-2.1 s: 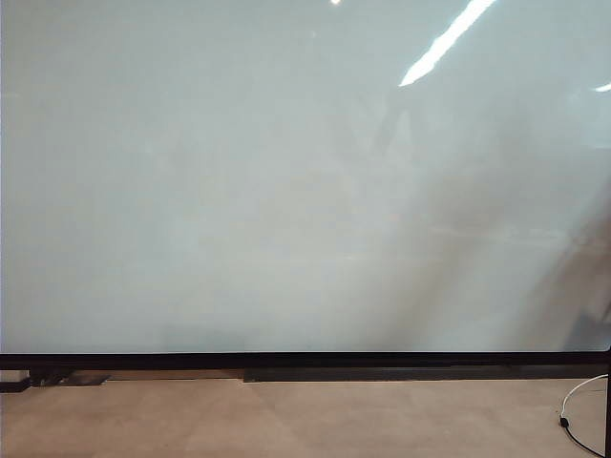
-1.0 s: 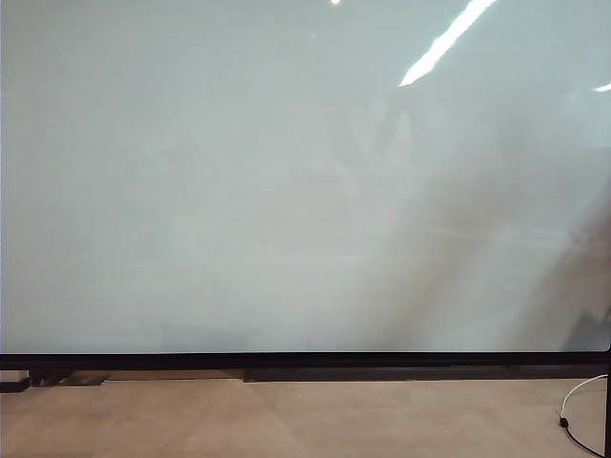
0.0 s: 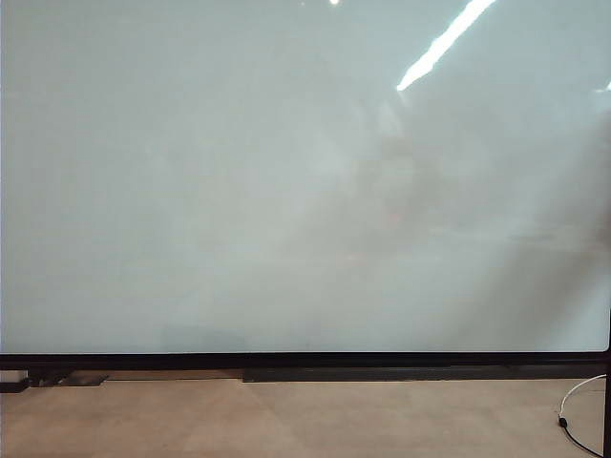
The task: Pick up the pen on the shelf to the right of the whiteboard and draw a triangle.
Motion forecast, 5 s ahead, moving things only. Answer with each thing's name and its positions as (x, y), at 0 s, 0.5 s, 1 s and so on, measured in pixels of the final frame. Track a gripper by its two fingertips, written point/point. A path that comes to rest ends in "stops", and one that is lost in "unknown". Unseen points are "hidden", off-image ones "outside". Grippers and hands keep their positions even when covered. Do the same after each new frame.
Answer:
white marker pen: hidden hidden (529, 29) (370, 58) (329, 22) (325, 18) (316, 23) (313, 35) (304, 54) (293, 76) (288, 88)
robot's right gripper: outside outside outside (379, 29)/(385, 30) (348, 13)/(355, 14) outside (328, 11)/(334, 12) (326, 27)/(332, 28) (318, 48)/(324, 48) (307, 75)/(313, 75) (304, 79)/(310, 79)

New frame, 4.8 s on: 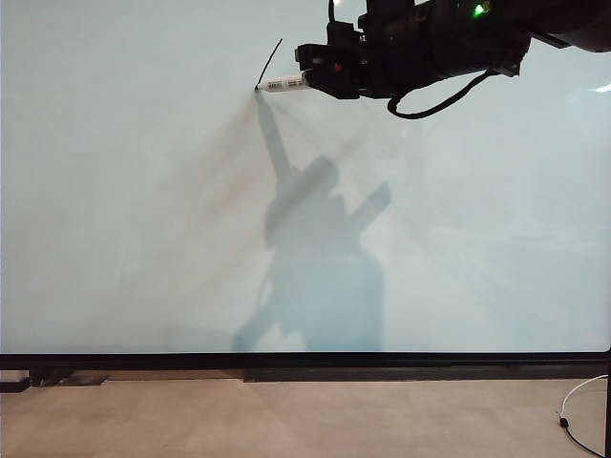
white marker pen: (290, 83) (283, 97) (277, 108) (270, 115) (260, 128) (247, 145) (243, 169) (240, 179) (237, 185) stops
robot's right gripper: (304, 78)/(310, 78) (298, 92)/(304, 93) (292, 105)/(297, 105) (286, 112)/(292, 112) (278, 124)/(283, 124) (265, 142)/(270, 142) (261, 169)/(266, 169) (256, 173)/(261, 173) (247, 187)/(252, 187) (253, 187)/(259, 187) (259, 185)/(265, 185)

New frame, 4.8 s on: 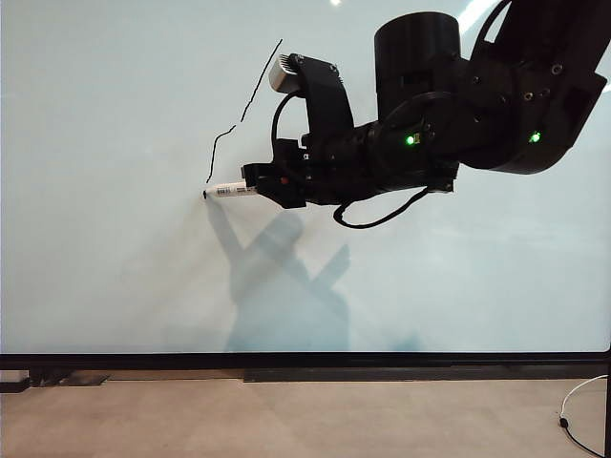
white marker pen: (237, 190) (239, 188) (242, 187) (256, 188) (282, 191) (306, 191) (311, 191) (331, 191) (353, 191) (379, 191) (424, 193)
robot's right gripper: (255, 185)/(261, 185) (260, 185)/(266, 185) (266, 183)/(272, 182) (280, 187)/(285, 187) (297, 188)/(302, 188) (328, 188)/(333, 187) (334, 188)/(339, 187) (352, 185)/(357, 185) (375, 191)/(381, 190) (405, 188)/(411, 187) (446, 189)/(451, 188)

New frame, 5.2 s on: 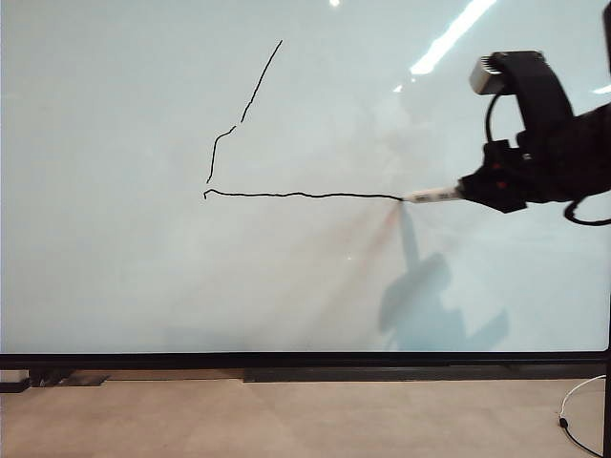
white marker pen: (438, 195) (463, 197) (384, 76) (336, 21) (327, 24) (323, 28) (325, 34) (338, 58) (347, 65) (365, 85) (386, 107)
robot's right gripper: (461, 191)/(466, 190) (487, 193)/(493, 192) (374, 48)/(380, 48) (351, 15)/(357, 15) (342, 18)/(348, 18) (344, 24)/(350, 23) (346, 36)/(352, 35) (359, 57)/(365, 56) (370, 71)/(376, 70) (386, 82)/(391, 81) (403, 104)/(409, 103)

